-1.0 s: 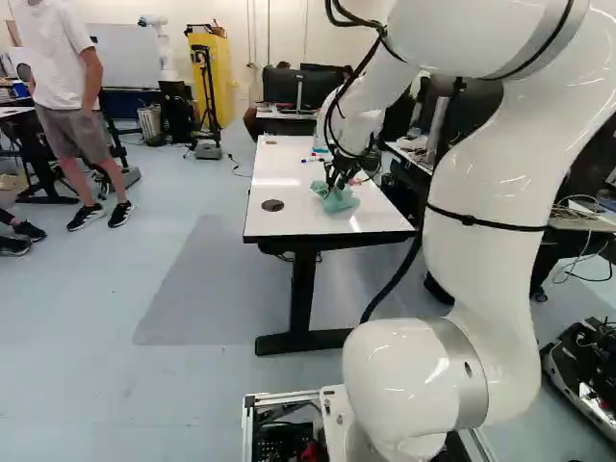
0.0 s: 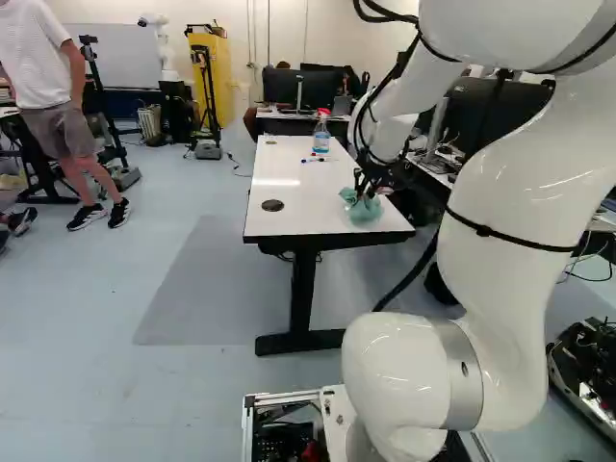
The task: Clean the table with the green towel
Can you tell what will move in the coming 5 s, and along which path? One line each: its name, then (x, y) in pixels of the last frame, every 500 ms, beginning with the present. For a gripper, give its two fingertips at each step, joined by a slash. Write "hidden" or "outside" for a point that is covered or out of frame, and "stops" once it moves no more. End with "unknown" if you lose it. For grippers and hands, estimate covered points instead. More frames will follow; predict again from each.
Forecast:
green towel: (361, 206) (375, 209) (372, 212) (372, 212) (372, 212) (372, 212) (372, 212) (372, 212) (372, 212) hidden hidden
robot's right gripper: (359, 200)/(364, 200) (373, 203)/(379, 204) (369, 203)/(386, 205) (360, 196)/(398, 201) (347, 190)/(384, 194) (333, 188)/(369, 191) (328, 188)/(364, 190) (327, 190)/(363, 191) (324, 192)/(361, 194) (321, 196)/(359, 197) (319, 201)/(357, 202)

